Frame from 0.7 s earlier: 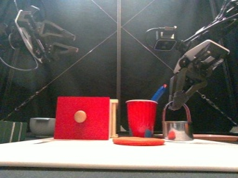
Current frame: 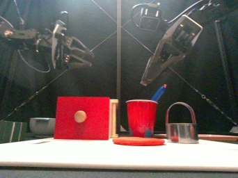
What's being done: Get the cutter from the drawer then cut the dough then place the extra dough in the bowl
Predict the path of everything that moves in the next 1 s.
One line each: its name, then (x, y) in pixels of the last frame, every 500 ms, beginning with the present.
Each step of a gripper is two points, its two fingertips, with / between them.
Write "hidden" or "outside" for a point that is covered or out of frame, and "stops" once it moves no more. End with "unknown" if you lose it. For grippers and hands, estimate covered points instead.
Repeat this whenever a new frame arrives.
left gripper: (93, 55)/(91, 65) (102, 94)/(99, 96) (103, 109)/(99, 110)
right gripper: (145, 85)/(141, 83) (123, 94)/(120, 93) (89, 117)/(86, 115)

